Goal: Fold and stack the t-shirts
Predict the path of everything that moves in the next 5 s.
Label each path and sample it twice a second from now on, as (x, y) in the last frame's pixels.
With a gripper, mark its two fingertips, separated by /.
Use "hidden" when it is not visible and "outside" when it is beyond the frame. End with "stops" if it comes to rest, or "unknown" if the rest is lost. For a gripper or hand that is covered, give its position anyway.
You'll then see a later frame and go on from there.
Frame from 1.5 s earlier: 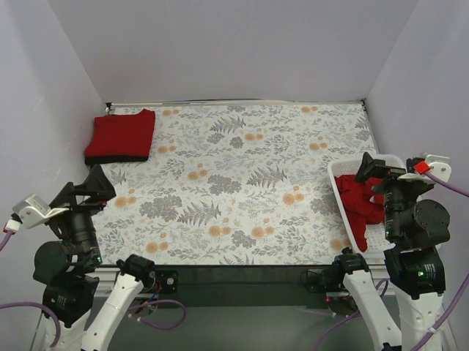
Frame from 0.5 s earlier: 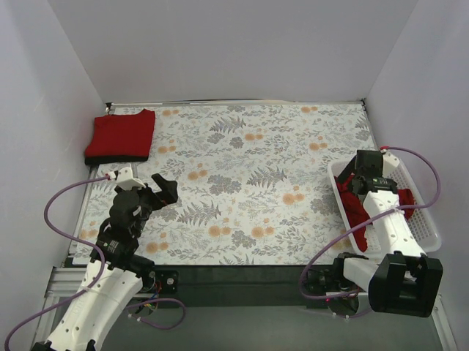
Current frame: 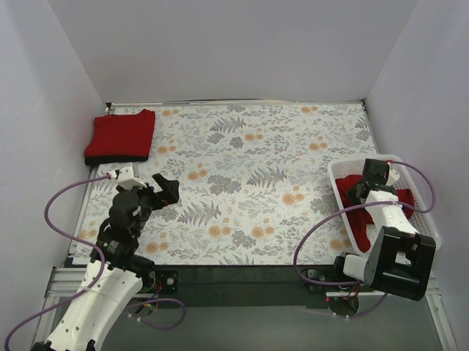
red t-shirt: (368, 204) (298, 175) (228, 146) (218, 160) (223, 184) (234, 178) (234, 173) stops
robot's left gripper: (153, 186)/(178, 180) (155, 186)/(180, 181) (155, 186)/(180, 180) (162, 187)/(187, 181) (178, 194)/(199, 187) (186, 188)/(202, 183) (193, 152)/(213, 148) (184, 177)/(198, 170) (192, 203)/(203, 197) (199, 199)/(208, 194) (203, 196)/(206, 196)
robot's right gripper: (353, 198)/(354, 199) (341, 105)/(342, 105) (251, 92)/(252, 91) (281, 189)/(293, 185) (268, 200)/(279, 196) (282, 207)/(287, 206) (299, 192)/(302, 192) (289, 191)/(296, 190) (287, 195)/(295, 194) (287, 198)/(298, 197) (287, 199)/(298, 197)

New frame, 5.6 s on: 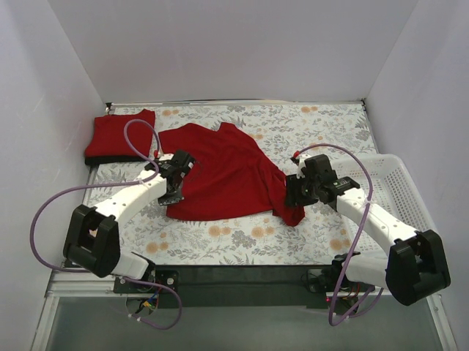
robot's left gripper: (165, 203)/(168, 203) (170, 205)/(178, 203) (174, 190)/(185, 186) (178, 173)/(186, 170) (174, 161)/(190, 153) (160, 196)/(176, 184) (165, 204)/(178, 192) (167, 201)/(178, 190) (170, 197)/(178, 189) (175, 193)/(177, 191) (155, 182)/(158, 180)

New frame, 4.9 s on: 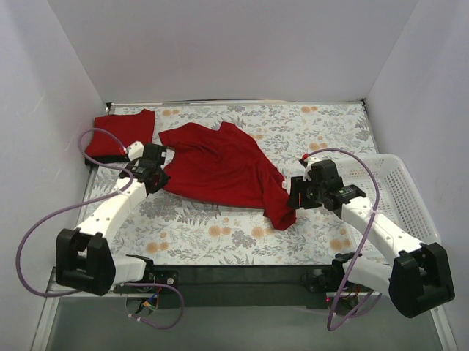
red t-shirt: (226, 169) (221, 173) (224, 172) (229, 169) (234, 166) (234, 166) (234, 166) (243, 132) (259, 99) (240, 155) (234, 175)
robot's left gripper: (158, 184)/(160, 182) (154, 190)/(156, 189) (150, 186)/(152, 185) (146, 188)/(148, 187) (148, 187)/(150, 185) (149, 187)/(151, 185) (149, 186)/(151, 185) (149, 143)/(151, 142) (116, 50)/(119, 48) (48, 43)/(51, 41) (151, 92)/(154, 91)
robot's right gripper: (288, 203)/(300, 202) (278, 207)/(288, 206) (292, 182)/(293, 182) (305, 136)/(322, 138) (299, 189)/(310, 189) (301, 194)/(312, 194) (301, 195)/(303, 195) (307, 130)/(309, 130) (389, 53)/(391, 53) (449, 36)/(452, 35) (327, 38)/(328, 37)

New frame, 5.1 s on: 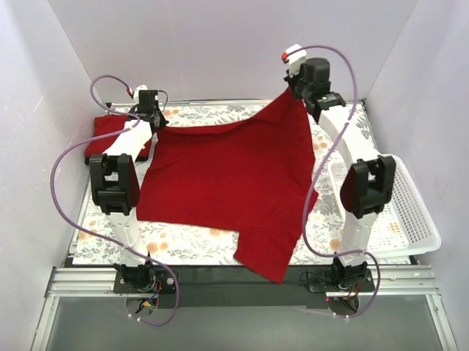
red t-shirt: (233, 180) (233, 175) (232, 170) (232, 169) (232, 171) (232, 174) (233, 178) (233, 179) (233, 179) (236, 189) (241, 202)
robot's left gripper: (159, 125)/(161, 124) (159, 125)/(161, 124) (160, 113)/(161, 112) (154, 109)/(156, 108) (156, 114)/(157, 112) (155, 125)/(157, 123) (157, 141)/(159, 139) (148, 148)/(158, 138) (168, 160)/(183, 150) (168, 196)/(182, 186) (171, 225)/(183, 214)
robot's right gripper: (294, 84)/(295, 83) (298, 100)/(298, 100) (305, 91)/(306, 91) (302, 89)/(303, 89) (300, 97)/(301, 97) (301, 110)/(302, 110) (295, 137)/(296, 138) (293, 148)/(306, 152) (262, 169)/(275, 168) (269, 207)/(283, 205) (280, 229)/(294, 226)

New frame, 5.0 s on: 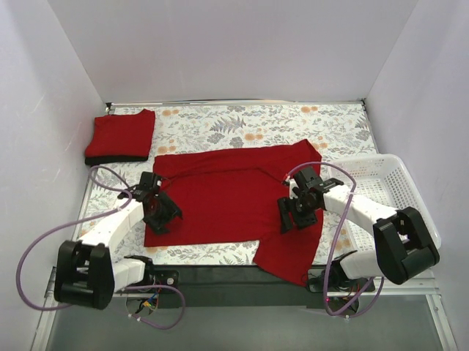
robot's left gripper: (169, 230)/(181, 218) (150, 190)/(161, 177) (152, 170)/(162, 160) (154, 166)/(165, 156) (156, 161)/(163, 156) (156, 156)/(158, 154) (152, 154)/(162, 147) (153, 147)/(164, 136) (159, 169)/(167, 161) (161, 169)/(163, 166) (158, 172)/(161, 169)
robot's right gripper: (282, 231)/(297, 228) (292, 164)/(305, 164) (290, 151)/(301, 152) (303, 139)/(313, 139) (302, 143)/(306, 144) (316, 143)/(317, 143) (313, 140)/(319, 142) (308, 131)/(320, 133) (287, 160)/(298, 160) (287, 161)/(298, 162) (290, 164)/(301, 165)

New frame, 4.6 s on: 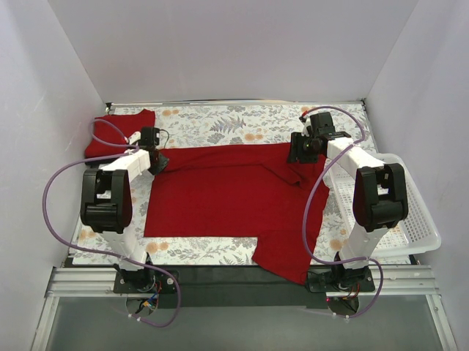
robot's left gripper: (160, 170)/(162, 168) (158, 175)/(161, 172) (150, 177)/(161, 168) (152, 186)/(166, 178) stops
robot's right gripper: (288, 161)/(298, 162) (292, 165)/(303, 166) (278, 176)/(287, 171) (283, 179)/(286, 177) (286, 166)/(287, 165) (295, 159)/(299, 156) (279, 161)/(285, 158) (277, 187)/(292, 185) (276, 175)/(290, 175) (281, 168)/(290, 168) (282, 170)/(284, 170)

